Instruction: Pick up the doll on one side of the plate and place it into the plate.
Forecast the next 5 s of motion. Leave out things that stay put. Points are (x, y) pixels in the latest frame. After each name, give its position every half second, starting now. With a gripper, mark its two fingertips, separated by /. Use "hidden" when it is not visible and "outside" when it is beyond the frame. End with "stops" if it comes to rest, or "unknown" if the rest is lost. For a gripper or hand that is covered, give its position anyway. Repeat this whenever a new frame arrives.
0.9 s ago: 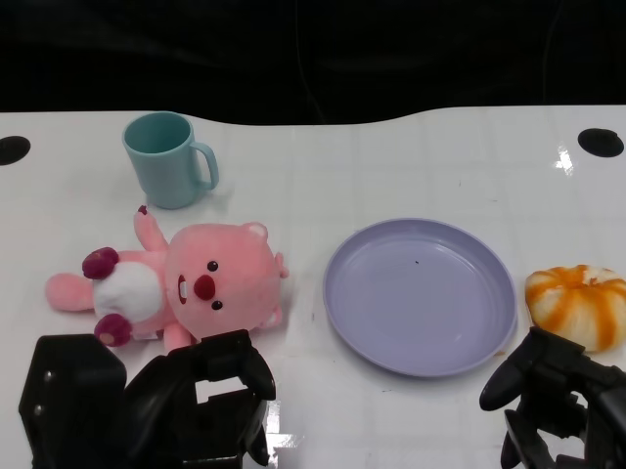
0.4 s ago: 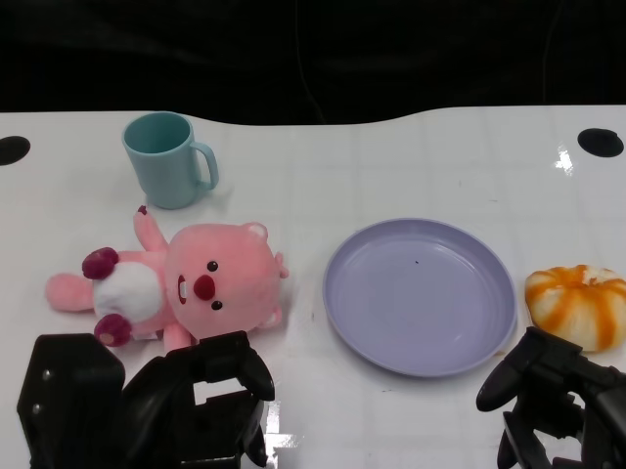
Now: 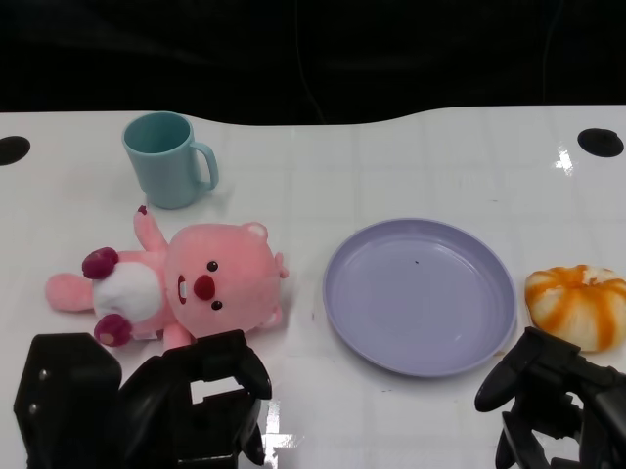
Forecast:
pink plush doll: (178, 284) (178, 284) (178, 284) (178, 284) (178, 284) (178, 283) (179, 282) (178, 282) (179, 285) (182, 283) (207, 260)
left gripper: (258, 402)/(268, 397) (254, 387)/(280, 364) (256, 392)/(269, 297) (224, 367)/(235, 244) (192, 334)/(207, 210) (177, 331)/(191, 222) (163, 327)/(176, 235) (154, 323)/(164, 248) (153, 320)/(163, 257) (155, 312)/(167, 254) (181, 289)/(194, 222)

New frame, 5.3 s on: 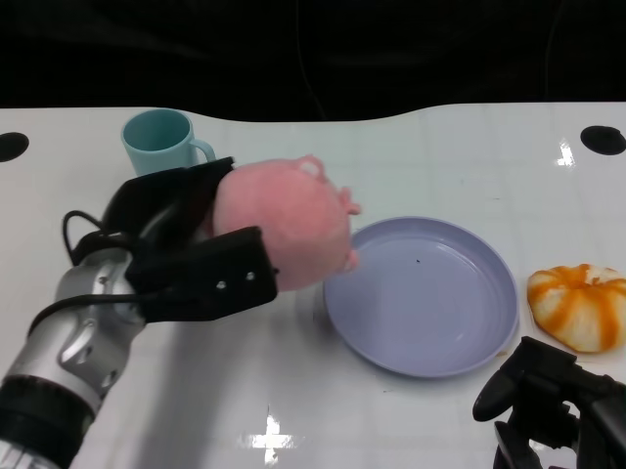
pink plush doll: (238, 235) (334, 216) (393, 234) (417, 261) (403, 267) (402, 270) stops
left gripper: (213, 265)/(225, 194) (315, 246)/(325, 174) (375, 269)/(384, 191) (403, 298)/(419, 199) (396, 278)/(409, 186) (376, 275)/(391, 177) (356, 272)/(374, 169) (289, 287)/(327, 252) (253, 340)/(281, 331) (234, 385)/(246, 383) (234, 397)/(238, 394)
right gripper: (496, 423)/(475, 418) (493, 428)/(472, 424) (488, 440)/(467, 436) (480, 429)/(458, 426) (480, 417)/(458, 413) (485, 419)/(463, 415) (490, 420)/(468, 416) (489, 421)/(468, 417) (487, 422)/(467, 419) (489, 424)/(468, 421) (496, 425)/(475, 423)

